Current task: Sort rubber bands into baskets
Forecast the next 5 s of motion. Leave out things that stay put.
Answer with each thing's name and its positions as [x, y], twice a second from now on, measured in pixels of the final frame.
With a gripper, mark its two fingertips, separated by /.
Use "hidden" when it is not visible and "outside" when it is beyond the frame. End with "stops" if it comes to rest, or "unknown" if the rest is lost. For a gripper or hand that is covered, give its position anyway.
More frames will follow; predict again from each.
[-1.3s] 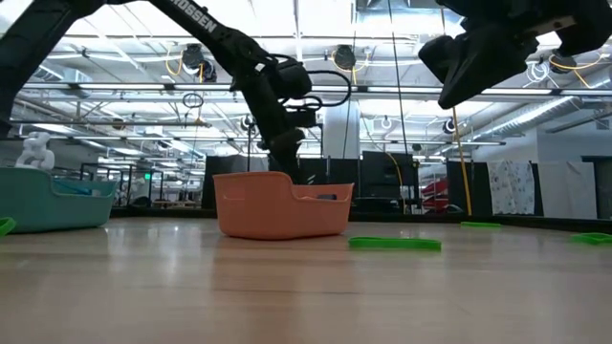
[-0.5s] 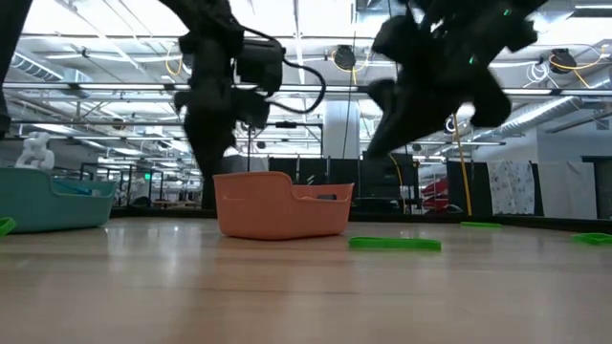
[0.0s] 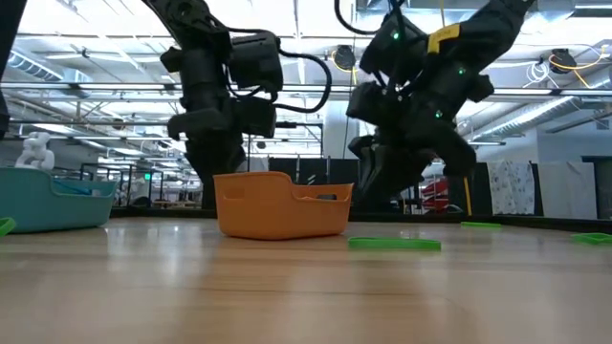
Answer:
robot's left gripper: [228, 211]/[224, 210] [238, 206]/[234, 205] [234, 205]/[229, 205] [239, 203]/[233, 203] [199, 172]/[190, 170] [283, 65]/[274, 53] [485, 102]/[489, 98] [478, 120]/[480, 117] [467, 132]/[468, 129] [463, 136]/[464, 133] [493, 102]/[497, 94]
robot's right gripper: [356, 210]/[356, 210] [351, 218]/[351, 218] [344, 214]/[344, 214] [338, 208]/[338, 208] [367, 179]/[367, 179] [458, 86]/[458, 86] [505, 112]/[505, 112] outside outside outside outside

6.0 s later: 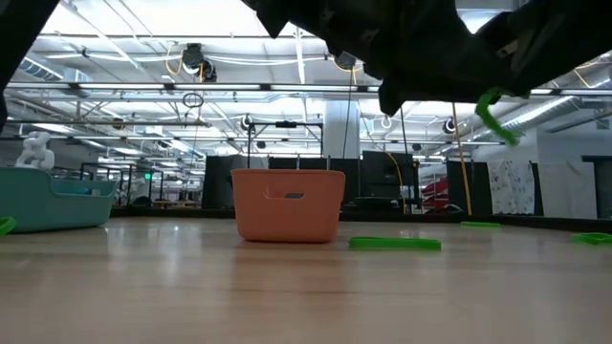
green rubber band: [499, 114] [486, 119] [444, 122] [368, 145] [303, 168] hidden hidden hidden hidden hidden hidden
robot's left gripper: [497, 96]/[506, 81] [487, 108]/[494, 97] [458, 125]/[458, 124] [329, 125]/[329, 125] [306, 165]/[306, 165] [304, 179]/[307, 179] [276, 167]/[279, 167] [179, 115]/[175, 104] [79, 155]/[49, 145] [46, 205]/[2, 203] [22, 237]/outside
robot's right gripper: [510, 94]/[510, 94] [499, 92]/[499, 92] [484, 91]/[477, 92] [448, 100]/[440, 99] [416, 130]/[416, 125] [360, 104]/[361, 100] [356, 127]/[358, 124] [343, 113]/[343, 113] [336, 97]/[336, 98] [337, 102]/[337, 102] [340, 109]/[340, 109]

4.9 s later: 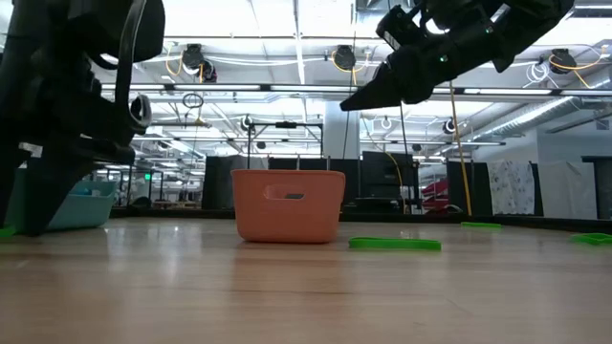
green rubber band: [7, 230] [24, 194] [42, 157] [123, 135] [284, 136] [298, 170] [298, 173] hidden hidden hidden hidden
robot's left gripper: [28, 237]/outside [33, 161]/[32, 160] [5, 126]/[4, 126] [181, 140]/[181, 140] [287, 133]/[287, 133] [301, 171]/[301, 171] [303, 173]/[304, 173] [302, 161]/[306, 160] [351, 82]/[349, 76] [431, 53]/[435, 42] [454, 203]/[460, 205]
robot's right gripper: [340, 108]/[340, 108] [344, 116]/[343, 115] [346, 120]/[346, 120] [346, 120]/[346, 120] [361, 126]/[360, 124] [399, 101]/[398, 100] [401, 101]/[400, 100] [401, 101]/[400, 100] [401, 101]/[400, 101] [403, 103]/[402, 102] [408, 110]/[407, 109]

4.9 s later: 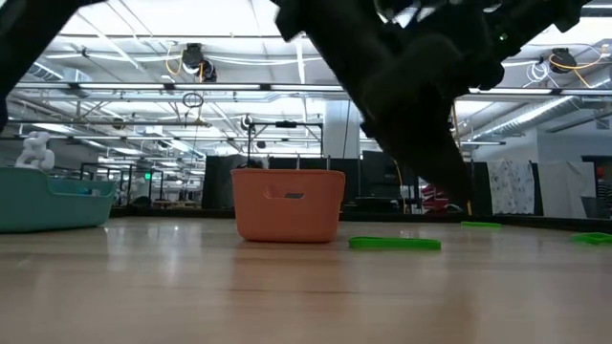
green rubber band: [395, 244] [395, 244] [397, 244] [411, 203] [358, 168] [302, 142] hidden hidden hidden hidden hidden
green rubber band: [594, 239] [594, 239] [594, 239] [594, 239] [594, 239] [594, 239] [594, 239] [594, 239] [595, 238] [571, 211] [447, 104]
robot's left gripper: [458, 193]/[464, 194] [420, 219]/[423, 222] [418, 253]/[420, 258] [420, 225]/[421, 226] [361, 61]/[361, 61] [308, 143]/[308, 143] [308, 184]/[308, 184] [306, 185]/[311, 186] [311, 146]/[315, 144] [310, 100]/[310, 87] [371, 83]/[368, 59]
robot's right gripper: [408, 109]/[406, 108] [407, 108]/[406, 108] [407, 108]/[406, 107] [407, 108]/[406, 107] [429, 130]/[427, 130] [501, 163]/[500, 166] [553, 194]/[553, 195] [580, 204]/[581, 205] outside [595, 229]/[595, 229] [420, 83]/[420, 83]

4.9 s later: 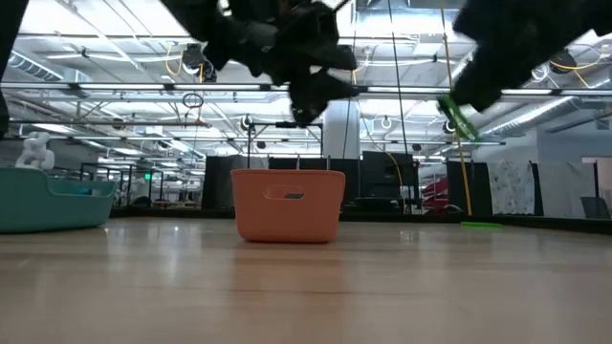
green rubber band: [458, 118] [407, 56] [396, 66] [386, 81] [382, 95] hidden hidden hidden hidden hidden hidden
robot's left gripper: [354, 95]/[351, 71] [387, 68]/[391, 48] [389, 68]/[395, 49] [391, 82]/[396, 69] [386, 97]/[386, 96] [327, 126]/[327, 126] [305, 174]/[305, 174] [308, 181]/[313, 178] [304, 177]/[314, 172] [297, 188]/[306, 185] [316, 144]/[325, 140]
robot's right gripper: [443, 118]/[443, 118] [394, 46]/[394, 46] [382, 62]/[382, 62] [374, 67]/[374, 67] [379, 73]/[379, 75] [418, 123]/[423, 124] [441, 153]/[449, 152] [463, 188]/[472, 186] [472, 225]/[480, 222] [475, 231]/[483, 226] [480, 231]/[481, 231]

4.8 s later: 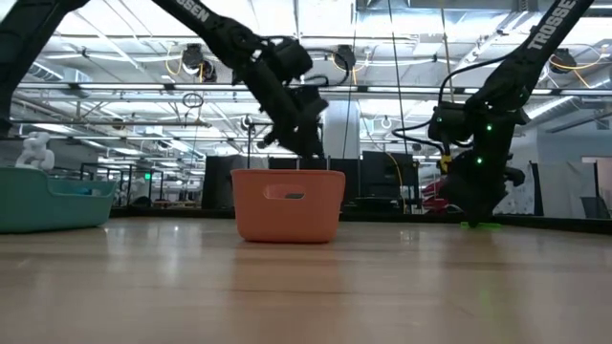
green rubber band: [481, 225] [460, 215] [394, 137] [383, 102] [377, 100] [369, 101] [345, 120] [301, 165] hidden hidden hidden
robot's left gripper: [313, 163]/[322, 160] [331, 116]/[338, 109] [363, 94]/[368, 82] [371, 80]/[373, 76] [371, 91]/[371, 89] [371, 89]/[371, 89] [341, 123]/[342, 123] [306, 155]/[306, 155] [301, 175]/[304, 175] [296, 173]/[303, 174] [278, 142]/[282, 139]
robot's right gripper: [478, 232]/[482, 229] [453, 215]/[453, 215] [383, 125]/[383, 125] [380, 88]/[380, 88] [380, 79]/[380, 79] [378, 81]/[378, 81] [374, 113]/[376, 118] [374, 114]/[377, 121] [374, 114]/[377, 121] [374, 115]/[377, 121] [377, 120]/[380, 126]

